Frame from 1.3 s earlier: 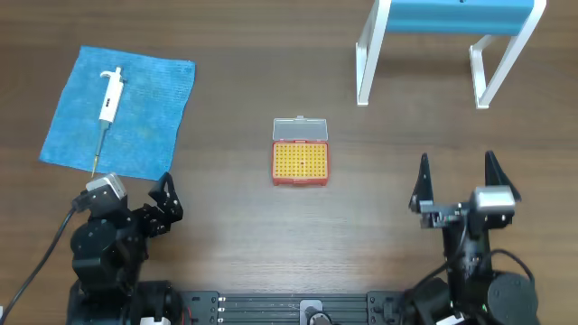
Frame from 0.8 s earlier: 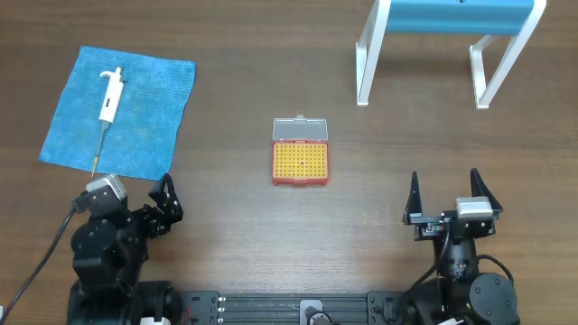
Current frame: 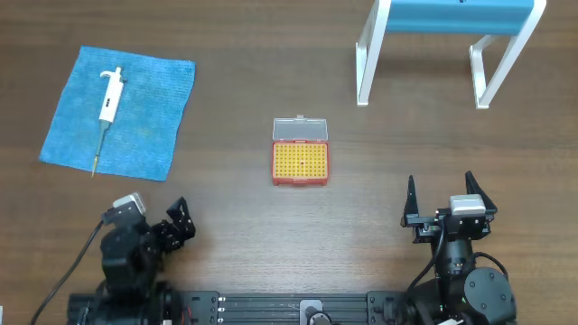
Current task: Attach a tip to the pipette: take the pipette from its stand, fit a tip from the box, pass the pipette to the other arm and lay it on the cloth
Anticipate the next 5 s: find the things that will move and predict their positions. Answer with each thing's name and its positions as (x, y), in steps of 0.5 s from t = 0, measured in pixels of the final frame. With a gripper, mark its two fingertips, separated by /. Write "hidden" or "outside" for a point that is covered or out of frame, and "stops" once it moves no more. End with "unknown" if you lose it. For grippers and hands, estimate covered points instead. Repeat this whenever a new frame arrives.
left gripper: (139, 212)/(182, 197) (139, 211)/(182, 196) (124, 174)/(167, 162) (129, 170)/(171, 159) stops
right gripper: (411, 175)/(468, 171) (408, 179)/(463, 175) (408, 179)/(463, 176) (407, 181)/(460, 181) (404, 196)/(455, 196) (411, 180)/(463, 181) (409, 162)/(460, 160) (395, 167)/(441, 162) stops

